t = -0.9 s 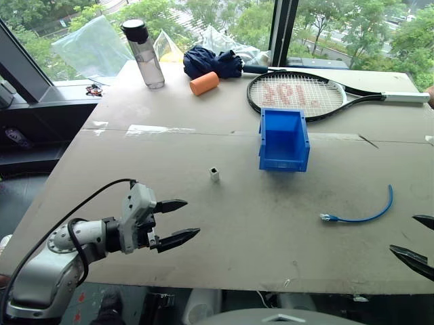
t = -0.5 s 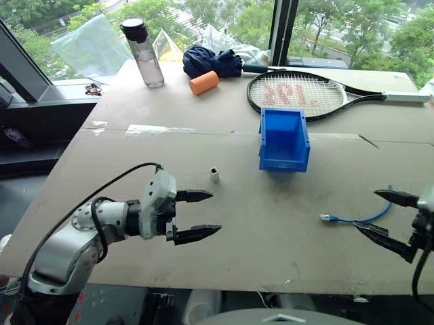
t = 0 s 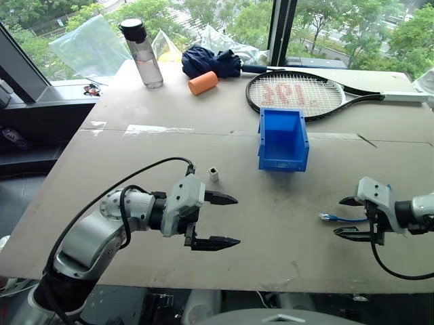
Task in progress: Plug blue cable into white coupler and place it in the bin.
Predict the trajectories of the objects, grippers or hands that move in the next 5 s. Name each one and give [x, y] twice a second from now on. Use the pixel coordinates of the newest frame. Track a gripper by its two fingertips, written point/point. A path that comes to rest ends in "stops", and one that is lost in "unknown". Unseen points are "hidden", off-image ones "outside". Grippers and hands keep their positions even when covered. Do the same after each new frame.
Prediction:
blue ethernet cable: [365, 218] [352, 216] [320, 200] [309, 192] [307, 189] [302, 181] [312, 182] [326, 164] [328, 159] [328, 160] [332, 161]
left gripper: [238, 202]/[241, 242] [245, 207]/[252, 252] [228, 193]/[240, 228] [237, 186]/[248, 214] [260, 181]/[269, 202] [267, 191]/[269, 194] [272, 195]/[274, 198] [279, 183]/[280, 186] [280, 182]/[281, 185] [207, 153]/[224, 169] [216, 168]/[224, 175]
right gripper: [338, 202]/[334, 232] [319, 211]/[318, 218] [289, 194]/[288, 204] [295, 191]/[288, 212] [320, 202]/[304, 225] [321, 200]/[300, 219] [303, 197]/[287, 209] [288, 177]/[285, 179] stops

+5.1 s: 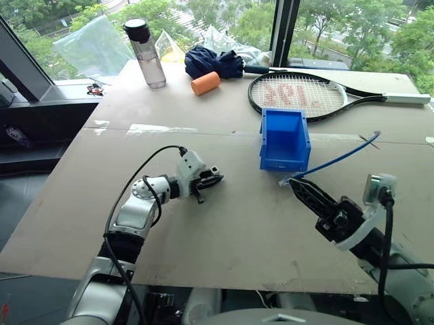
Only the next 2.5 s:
blue ethernet cable: [333, 161] [303, 143] [283, 147] [303, 126] [323, 105] [333, 74]
white coupler: [215, 173] [256, 196] [258, 196] [266, 173] [274, 151] [278, 123]
left gripper: [218, 171]/[224, 177] [260, 194]/[263, 204] [258, 198]/[262, 208] [245, 186]/[252, 201] [233, 175]/[242, 194] [220, 165]/[232, 185]
right gripper: [292, 177]/[289, 180] [270, 180]/[267, 184] [264, 188]/[261, 193] [273, 165]/[270, 170] [283, 142]/[279, 147] [286, 112]/[283, 116]

